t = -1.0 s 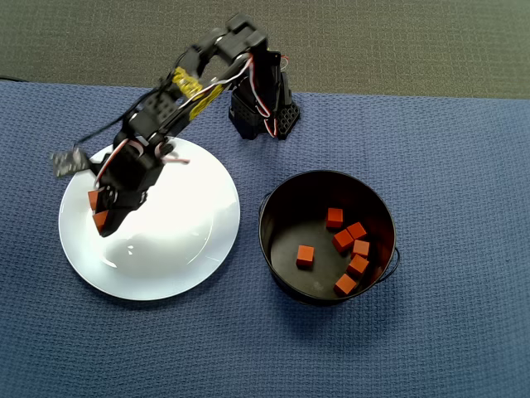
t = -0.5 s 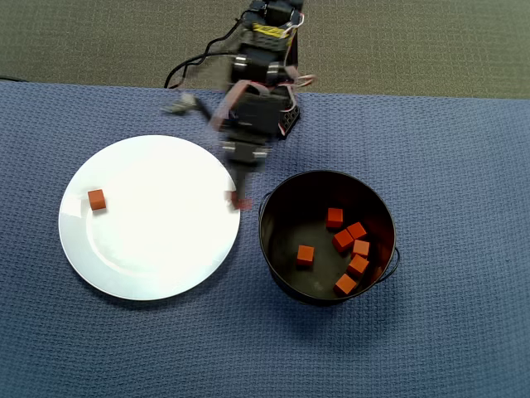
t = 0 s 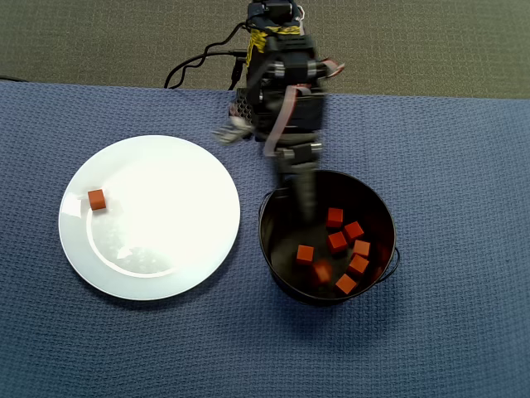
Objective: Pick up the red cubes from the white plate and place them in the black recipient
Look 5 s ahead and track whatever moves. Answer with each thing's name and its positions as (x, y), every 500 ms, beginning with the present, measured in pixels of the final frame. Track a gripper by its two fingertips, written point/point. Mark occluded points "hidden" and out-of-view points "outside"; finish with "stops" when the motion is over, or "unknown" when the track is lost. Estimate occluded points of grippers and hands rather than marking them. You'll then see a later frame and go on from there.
red cube: (97, 200) (97, 200) (97, 200) (97, 198) (97, 190) (98, 192) (126, 196) (205, 217) (299, 252) (337, 265) (337, 265)
gripper: (278, 206)/(297, 222) (101, 189)/(118, 211) (75, 180)/(90, 203) (76, 186)/(87, 205) (78, 190)/(81, 195) (91, 192)/(96, 200) (99, 197)/(100, 199) (227, 214)/(227, 215) (305, 219)/(321, 240) (250, 195)/(248, 200) (253, 183)/(253, 183)

